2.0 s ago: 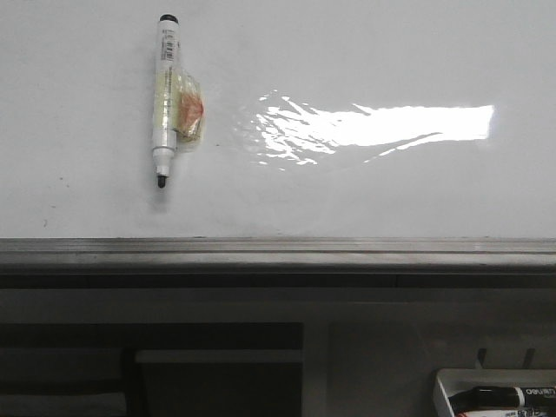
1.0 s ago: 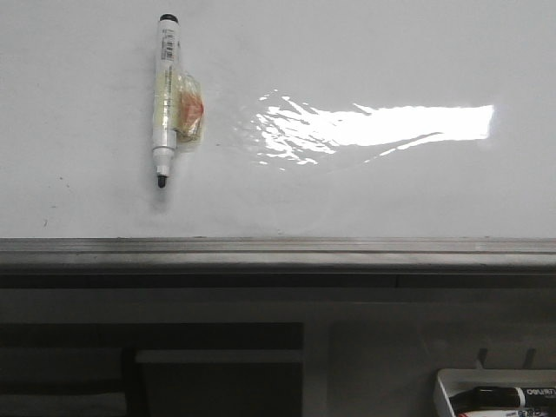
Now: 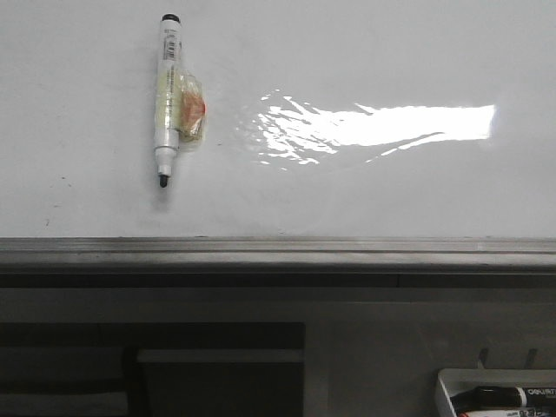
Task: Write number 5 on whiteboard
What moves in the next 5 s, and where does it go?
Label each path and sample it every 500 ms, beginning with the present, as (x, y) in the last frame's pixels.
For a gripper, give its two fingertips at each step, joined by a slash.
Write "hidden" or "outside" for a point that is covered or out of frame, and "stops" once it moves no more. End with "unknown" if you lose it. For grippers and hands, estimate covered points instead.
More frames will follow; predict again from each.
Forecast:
white marker with taped red magnet: (171, 102) (170, 101) (170, 101) (168, 90) (166, 64) (198, 110) (237, 137) (256, 126) (263, 136) (299, 138) (375, 75)
left gripper: outside outside outside (172, 140)/(144, 146) (163, 122)/(141, 119) (152, 189)/(144, 156) (166, 225)/(173, 165) (195, 206)/(195, 148) (184, 184)/(183, 124) (185, 103)/(184, 31) outside
right gripper: outside outside outside outside outside outside (305, 100)/(302, 58) (220, 121)/(240, 89) (208, 134)/(236, 110) (285, 118)/(304, 102) (380, 49)/(394, 39)

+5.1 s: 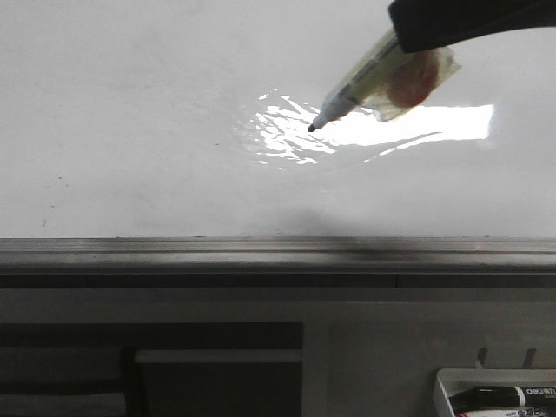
white marker with taped red magnet: (393, 59) (321, 23) (324, 36) (320, 57) (320, 75) (333, 94) (361, 140) (310, 97) (354, 0) (322, 19) (316, 46)
right gripper: (400, 33)/(413, 24) (318, 4)/(334, 0) (319, 17)/(335, 9) (312, 35)/(329, 27) (312, 52)/(329, 44) (323, 72)/(341, 64) (346, 119)/(367, 109) (296, 83)/(318, 76) (352, 0)/(369, 0) (315, 0)/(334, 0) (303, 23)/(323, 17)

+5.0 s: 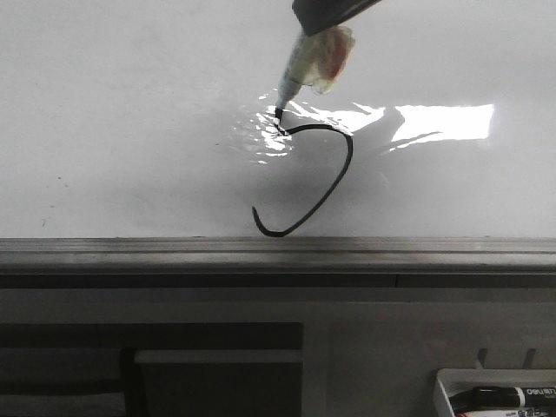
white marker with taped red magnet: (316, 46) (323, 49) (354, 40) (455, 27) hidden hidden (242, 0) (161, 0) (171, 0) (197, 6) (213, 35)
left gripper: outside outside outside outside outside outside outside (83, 24)/(87, 0) (142, 48)/(129, 12) (184, 65)/(158, 40) (204, 93)/(176, 78)
right gripper: (303, 23)/(323, 17) (310, 26)/(330, 19) (342, 18)/(362, 11) (446, 5)/(464, 0) outside outside outside outside outside outside outside

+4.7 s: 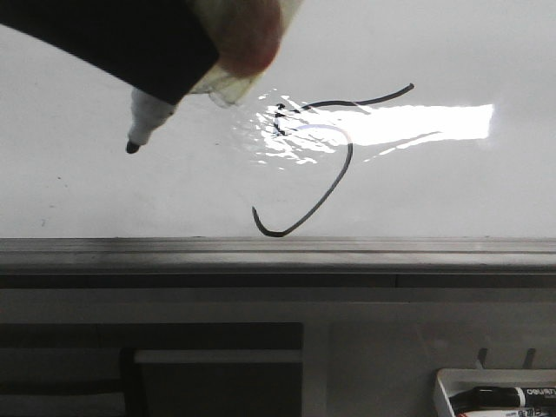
white marker with taped red magnet: (211, 13) (213, 50) (216, 87) (208, 109) (197, 102) stops
left gripper: (196, 80)/(169, 56) (209, 102)/(180, 92) (222, 125)/(190, 127) (220, 138)/(188, 147) (211, 129)/(178, 138) (210, 128)/(176, 136) (223, 114)/(174, 127) (222, 66)/(146, 87) outside outside outside

